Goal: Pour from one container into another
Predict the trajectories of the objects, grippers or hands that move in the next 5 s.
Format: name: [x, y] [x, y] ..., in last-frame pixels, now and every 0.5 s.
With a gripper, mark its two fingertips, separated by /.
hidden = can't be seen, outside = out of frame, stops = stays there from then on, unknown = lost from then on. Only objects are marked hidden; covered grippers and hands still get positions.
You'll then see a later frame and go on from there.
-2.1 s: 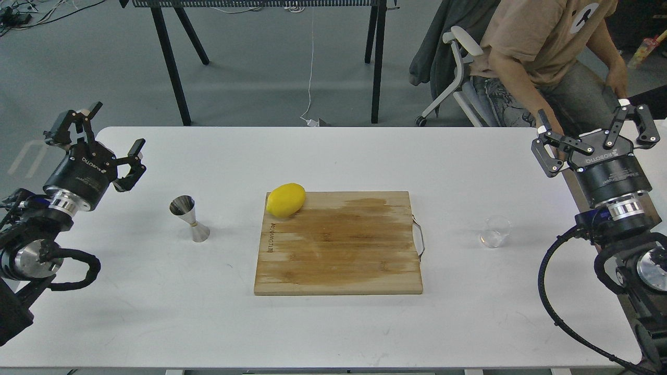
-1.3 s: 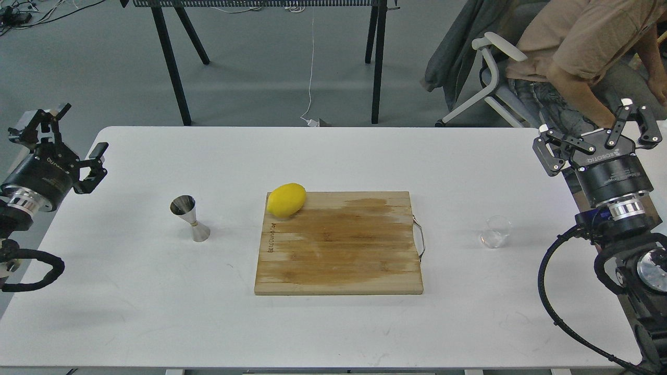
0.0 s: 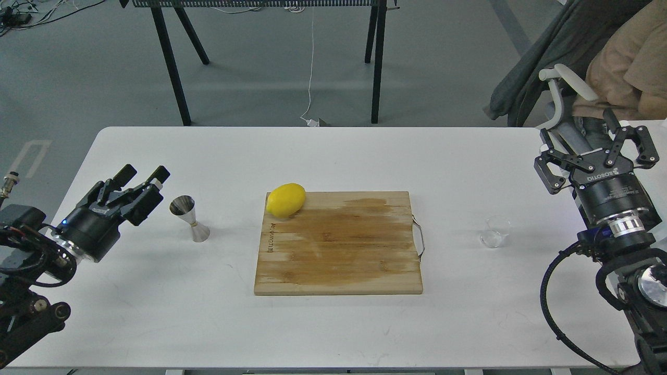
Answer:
steel jigger: [190, 219] [190, 219] [190, 219] [190, 219] [190, 219] [190, 219] [190, 219] [190, 219] [188, 217] [236, 201] [302, 181]
robot's left gripper: [167, 173]/[135, 170] [169, 233]/[136, 227] [190, 249]/[159, 245] [198, 238]/[167, 235] [203, 229]/[172, 226] [213, 228]/[182, 224] [219, 220]/[189, 216] [214, 216]/[192, 214] [203, 214]/[201, 214] [216, 155]/[215, 154] [336, 149]/[335, 148]
robot's right gripper: [607, 110]/[548, 128] [606, 113]/[547, 130] [607, 112]/[548, 130] [607, 111]/[548, 129] [608, 110]/[548, 128] [608, 109]/[548, 127] [608, 109]/[548, 127] [608, 109]/[548, 127] [608, 109]/[548, 127] [608, 107]/[548, 125] [611, 96]/[550, 115]

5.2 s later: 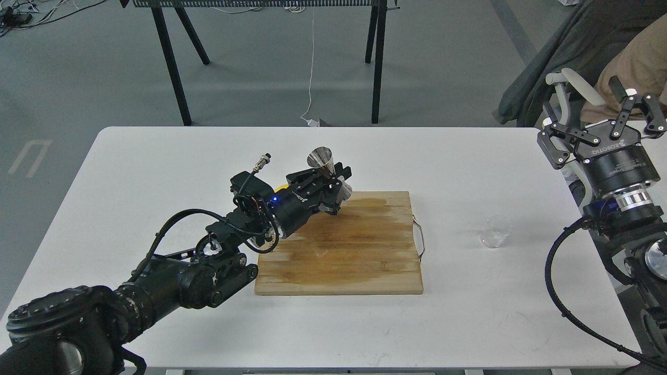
steel jigger: [329, 173] [328, 204] [328, 217] [332, 225] [335, 232] stops
robot's left gripper: [349, 166]/[347, 166] [346, 207]/[345, 206] [343, 222]/[340, 220] [347, 230]/[336, 222] [356, 238]/[330, 219] [356, 242]/[328, 222] [361, 252]/[333, 232] [354, 249]/[326, 230] [342, 249]/[314, 231] [277, 190]/[251, 187] [178, 110]/[196, 148]

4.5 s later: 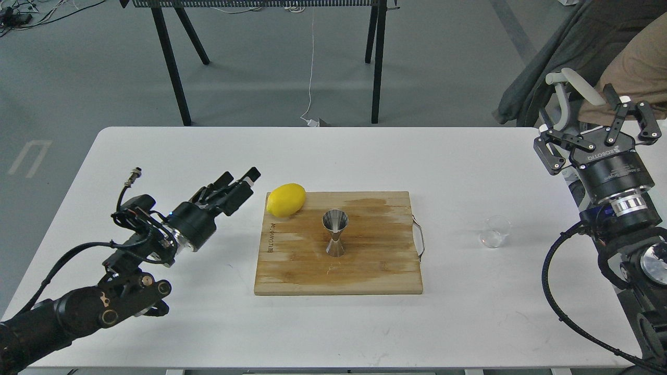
robot's left gripper: [263, 177]/[238, 179] [159, 101]/[183, 139] [93, 88]/[136, 124] [106, 95]/[147, 129] [104, 99]/[145, 133] [103, 102]/[143, 135] [103, 102]/[144, 136] [101, 107]/[141, 140] [100, 110]/[139, 143] stops
robot's right gripper: [607, 86]/[546, 108] [603, 82]/[543, 104] [595, 141]/[545, 145] [568, 179]/[522, 189] [548, 214]/[506, 224] [535, 220]/[494, 230] [522, 227]/[482, 237] [518, 233]/[480, 242] [515, 223]/[477, 232] [509, 223]/[479, 230] [501, 227]/[478, 233]

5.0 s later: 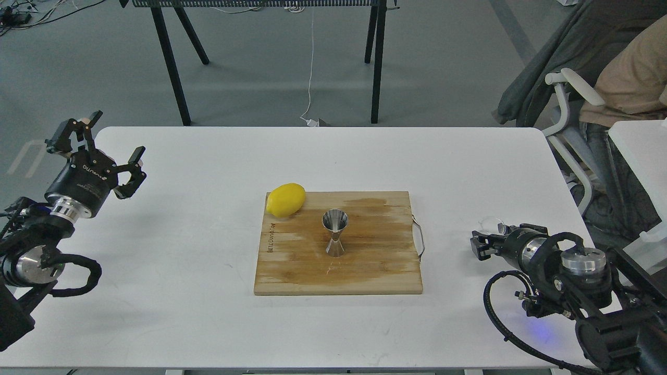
small clear glass cup: [490, 231] [489, 231] [489, 212] [456, 149] [397, 137] [365, 160] [355, 170] [344, 178] [338, 185] [336, 189] [336, 190]
robot's right gripper: [501, 227]/[478, 233] [498, 228]/[480, 233] [496, 223]/[479, 227] [478, 133]/[460, 143] [389, 118]/[377, 137] [365, 144]/[362, 163] [354, 152]/[353, 170] [345, 158]/[348, 175] [332, 167]/[336, 183] [333, 171]/[339, 185] [330, 174]/[336, 187]

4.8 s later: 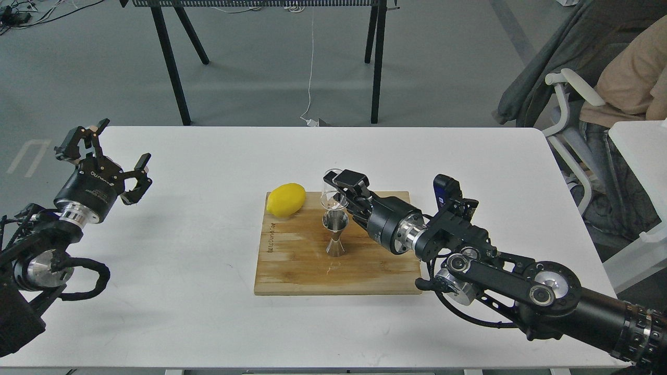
small clear glass cup: [336, 190] [336, 191] [335, 194] [334, 195] [333, 194] [332, 195] [330, 196] [336, 188] [373, 140] [450, 125] [530, 196]
robot's right gripper: [328, 177]/[335, 191] [331, 172]/[338, 186] [329, 180]/[338, 192] [326, 186]/[336, 197] [326, 183]/[336, 193] [324, 185]/[334, 194] [321, 187]/[332, 195] [321, 190]/[332, 197] [336, 145]/[343, 158] [461, 101]/[444, 115] [536, 193]/[518, 193]

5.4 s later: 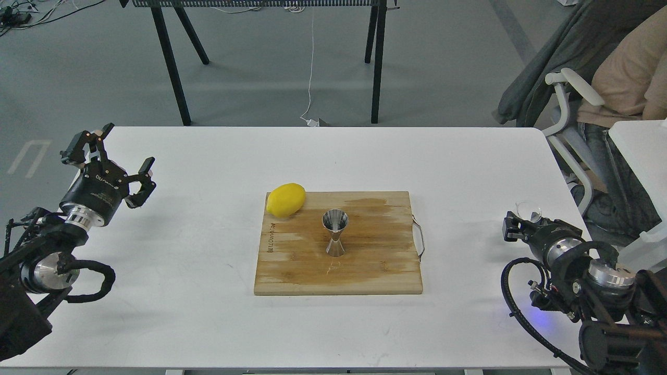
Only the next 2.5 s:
small clear glass cup: [526, 216] [508, 231] [499, 233] stops
robot's right gripper: [532, 215]/[515, 214] [514, 230]/[497, 230] [508, 232]/[482, 233] [517, 230]/[477, 232] [557, 161]/[510, 177] [565, 107]/[517, 133]

